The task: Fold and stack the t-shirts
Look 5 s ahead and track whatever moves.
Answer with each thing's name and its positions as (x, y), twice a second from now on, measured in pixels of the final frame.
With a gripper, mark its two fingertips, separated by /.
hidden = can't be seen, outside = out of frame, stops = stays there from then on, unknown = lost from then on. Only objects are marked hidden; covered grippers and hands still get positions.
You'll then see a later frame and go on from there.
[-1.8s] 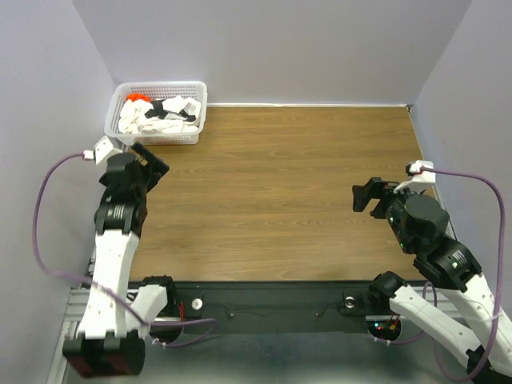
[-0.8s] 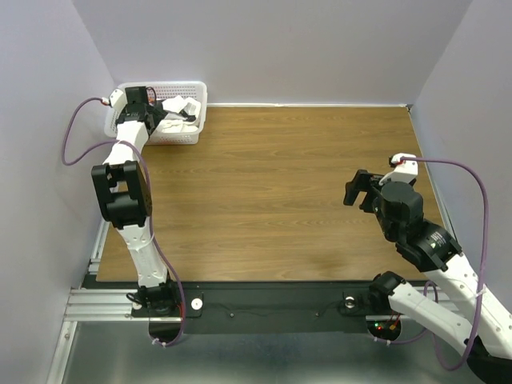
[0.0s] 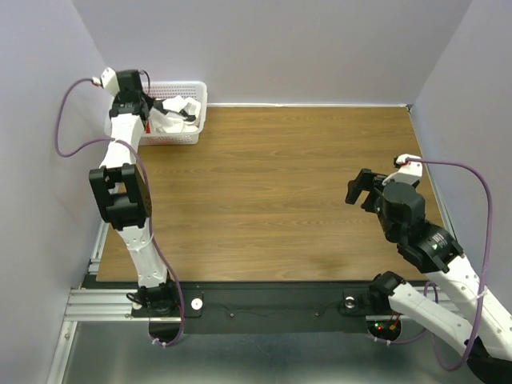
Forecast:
white t-shirt: (164, 115) (202, 76) (283, 129) (297, 161) (283, 178) (274, 182) (274, 182) (274, 182) (274, 182) (263, 183) (252, 184)
robot's left gripper: (145, 103)/(145, 103) outside outside (287, 38)/(287, 38) (182, 144)/(182, 144) (177, 167)/(196, 159) (247, 176)/(262, 185) (246, 177)/(261, 183) (246, 189)/(254, 190) (236, 183)/(236, 183) (177, 156)/(177, 156)
robot's right gripper: (351, 180)/(381, 186) (364, 177)/(393, 185) (366, 178)/(395, 185) (354, 181)/(384, 185) (332, 194)/(361, 195) (332, 192)/(356, 195) (333, 192)/(355, 196) (331, 191)/(353, 195) (330, 191)/(352, 196) (327, 194)/(349, 199) (325, 198)/(341, 202)

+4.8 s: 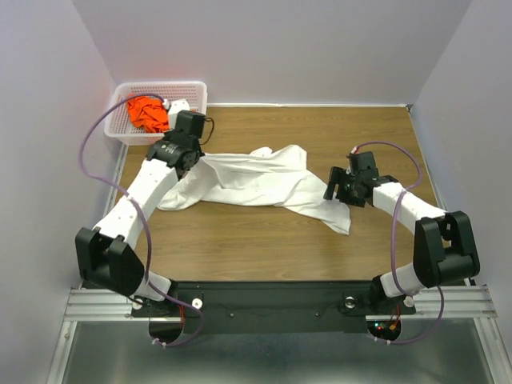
white t-shirt: (256, 183) (251, 184) (254, 187) (256, 193) (255, 198) (255, 199) (256, 199) (257, 198) (263, 142) (269, 91) (281, 113)
robot's left gripper: (189, 152)/(189, 152) (183, 163)/(183, 163) (187, 163)/(187, 163) (197, 164)/(197, 164) (199, 168)/(199, 168) (198, 169)/(198, 169) (196, 172)/(196, 172) (189, 166)/(189, 166) (175, 77)/(175, 77) (149, 41)/(149, 41) (135, 10)/(135, 10)
robot's right gripper: (325, 196)/(345, 201) (318, 184)/(333, 187) (301, 184)/(306, 184) (298, 207)/(298, 207) (285, 204)/(296, 200) (299, 173)/(310, 170) (296, 170)/(305, 167) (308, 165)/(308, 165) (369, 63)/(369, 63) (406, 49)/(406, 49) (453, 32)/(453, 32)

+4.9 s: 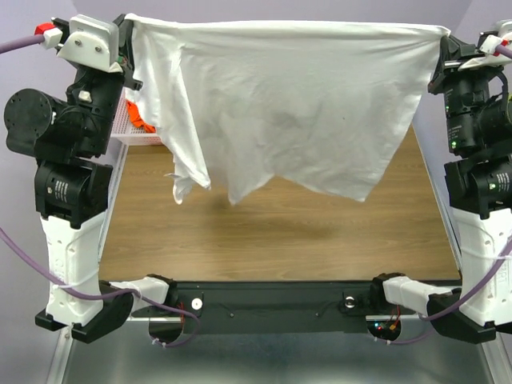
white t-shirt: (279, 102) (288, 159) (290, 189) (285, 188) (285, 185) (287, 179) (288, 174) stops
robot's left gripper: (126, 14)/(126, 14) (211, 63)/(211, 63) (228, 119)/(229, 119) (204, 97)/(225, 96) (195, 185)/(204, 184) (204, 196)/(204, 195) (206, 173)/(207, 173) (197, 175)/(211, 171) (210, 214)/(227, 212) (220, 227)/(236, 223) (231, 233)/(244, 228)
robot's right gripper: (452, 32)/(452, 32) (402, 76)/(402, 76) (369, 129)/(369, 129) (360, 125)/(381, 127) (355, 192)/(364, 196) (365, 206)/(371, 212) (377, 187)/(383, 196) (343, 179)/(353, 185) (289, 211)/(302, 214) (273, 214)/(286, 217) (268, 218)/(280, 222)

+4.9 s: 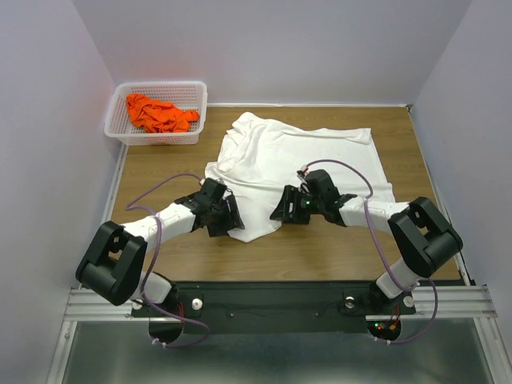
white t-shirt: (290, 172) (290, 172) (290, 177) (290, 182) (290, 182) (290, 182) (290, 182) (291, 182) (293, 183) (296, 184) (297, 184)
robot's left gripper: (228, 232)/(244, 227) (238, 230)/(238, 230) (232, 236)/(232, 236) (213, 246)/(231, 243) (237, 201)/(252, 202) (229, 183)/(243, 183) (228, 181)/(243, 182) (228, 182)/(242, 183) (227, 181)/(242, 182) (226, 181)/(240, 182) (220, 185)/(235, 185)
robot's right gripper: (269, 218)/(281, 222) (267, 219)/(278, 223) (270, 223)/(280, 226) (301, 212)/(316, 216) (379, 210)/(387, 218) (383, 221)/(388, 228) (380, 218)/(386, 225) (382, 215)/(384, 217) (393, 213)/(393, 213) (392, 216)/(401, 224) (384, 206)/(390, 212)

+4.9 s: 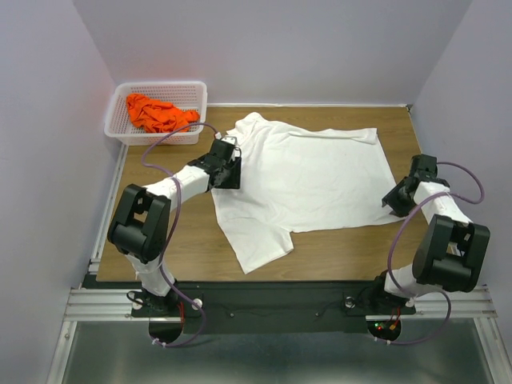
white t-shirt: (297, 184) (297, 184) (299, 185) (299, 186) (299, 186) (299, 186) (300, 188) (302, 191) (302, 193) stops
robot's left gripper: (222, 183)/(237, 184) (214, 195)/(228, 194) (212, 201)/(227, 200) (212, 201)/(227, 200) (212, 201)/(226, 200) (212, 201)/(226, 200) (212, 201)/(226, 200) (210, 201)/(224, 200) (203, 212)/(216, 210) (224, 191)/(236, 189) (221, 213)/(232, 210)
robot's right gripper: (385, 206)/(391, 212) (377, 209)/(383, 215) (386, 209)/(391, 216) (402, 209)/(406, 216) (397, 212)/(401, 219) (396, 209)/(399, 216) (398, 210)/(404, 225) (395, 224)/(403, 244) (375, 178)/(391, 190) (295, 200)/(310, 200) (307, 203)/(323, 204)

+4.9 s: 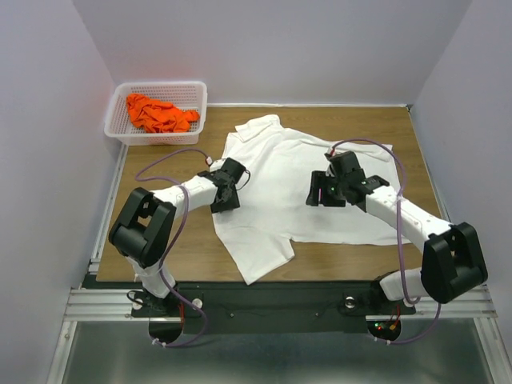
white t-shirt: (300, 194) (299, 201) (298, 205) (297, 205) (298, 211) (298, 218) (298, 227) stops
robot's left gripper: (221, 210)/(232, 208) (228, 231)/(239, 227) (211, 204)/(228, 197) (205, 170)/(221, 168) (207, 176)/(223, 174) (201, 193)/(217, 191) (202, 167)/(219, 164) (212, 163)/(223, 161) (216, 162)/(224, 161) (222, 161)/(222, 161) (221, 137)/(221, 137)
robot's right gripper: (306, 203)/(321, 203) (310, 203)/(326, 204) (328, 182)/(344, 186) (357, 159)/(368, 164) (361, 169)/(372, 176) (370, 195)/(380, 203) (368, 176)/(380, 185) (366, 174)/(377, 182) (365, 174)/(376, 182) (368, 177)/(380, 185) (376, 166)/(387, 174)

